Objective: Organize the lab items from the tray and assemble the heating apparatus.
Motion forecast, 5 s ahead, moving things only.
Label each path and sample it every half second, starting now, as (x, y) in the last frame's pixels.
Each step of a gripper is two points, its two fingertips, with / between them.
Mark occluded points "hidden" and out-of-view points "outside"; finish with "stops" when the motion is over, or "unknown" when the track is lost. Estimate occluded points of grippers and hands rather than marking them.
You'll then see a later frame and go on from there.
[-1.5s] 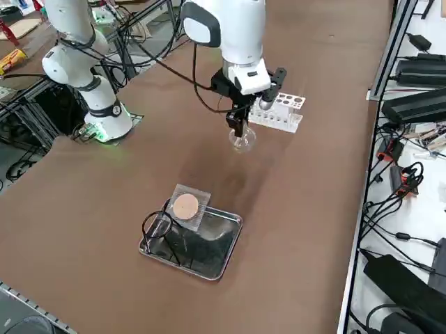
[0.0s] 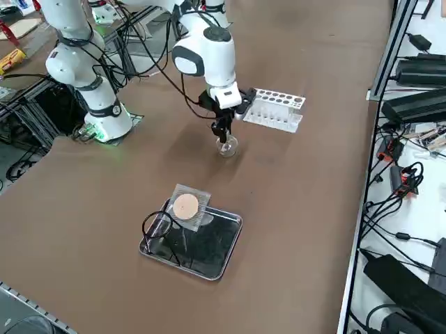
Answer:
gripper: (224, 141)/(227, 136) (222, 143)/(229, 132) (221, 131)/(232, 114) (202, 146)/(218, 127) (170, 181)/(185, 160) (158, 213)/(170, 191) (161, 217)/(170, 199) (159, 224)/(167, 208) stops

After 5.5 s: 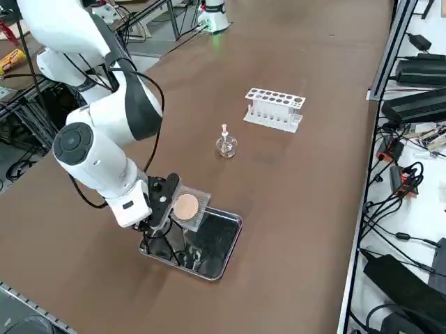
black metal tripod stand: (162, 234) (162, 234) (162, 234) (162, 234) (162, 235) (162, 234) (165, 229) (168, 224) (176, 207) (197, 162) (215, 136)
gripper: (165, 222)/(169, 212) (166, 222)/(170, 213) (166, 220)/(169, 213) (166, 219)/(169, 213) (167, 219)/(169, 214) (167, 218)/(169, 215) (168, 218)/(169, 215) (172, 216)/(173, 214) (181, 193)/(182, 191) (205, 143)/(206, 141) (223, 117)/(224, 115)

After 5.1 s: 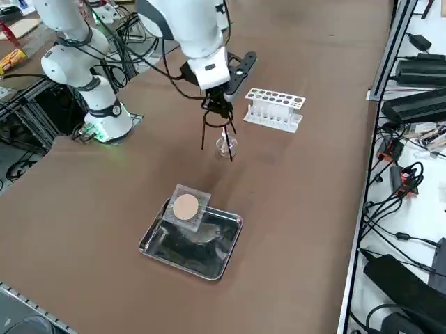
gripper: (227, 114)/(228, 112) (236, 105)/(237, 103) (234, 114)/(235, 113) (231, 115)/(232, 114) (231, 116)/(232, 115) (230, 122)/(231, 120) (230, 125)/(231, 124) (228, 127)/(232, 123) (225, 129)/(237, 118) (230, 121)/(244, 108) (228, 110)/(241, 97)

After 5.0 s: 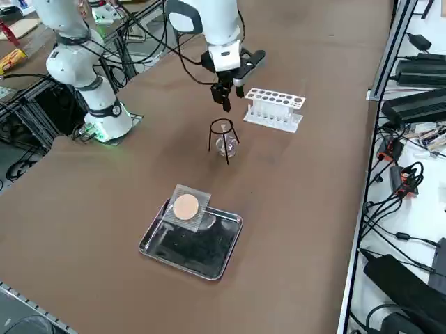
gripper: (228, 110)/(241, 97) (207, 127)/(221, 115) (195, 162)/(207, 151) (197, 187)/(210, 173) (194, 200)/(205, 185) (192, 203)/(203, 188) (189, 206)/(200, 192) (189, 206)/(198, 194) (190, 205)/(197, 197) stops

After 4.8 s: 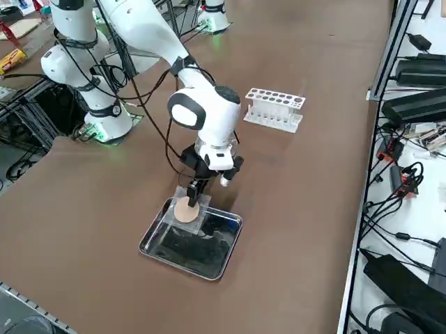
wire gauze with beige centre: (186, 209) (187, 210) (188, 210) (188, 211) (188, 211) (191, 207) (194, 201) (197, 196) (215, 145) (223, 123) (229, 109)
gripper: (192, 205)/(197, 198) (193, 204)/(198, 198) (192, 204)/(198, 198) (192, 204)/(197, 199) (194, 202)/(196, 199) (190, 205)/(192, 204) (188, 207)/(189, 206) (200, 186)/(200, 186) (220, 132)/(220, 132) (234, 97)/(234, 97) (236, 91)/(236, 92)

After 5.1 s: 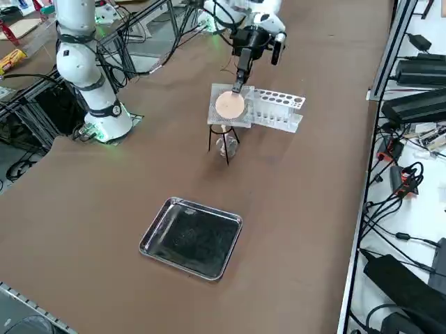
wire gauze with beige centre: (230, 106) (228, 109) (226, 113) (225, 117) (223, 119) stops
gripper: (236, 93)/(236, 94) (233, 98)/(233, 98) (232, 103)/(232, 104) (231, 106)/(231, 107) (228, 109)/(228, 109) (227, 110)/(227, 110) stops

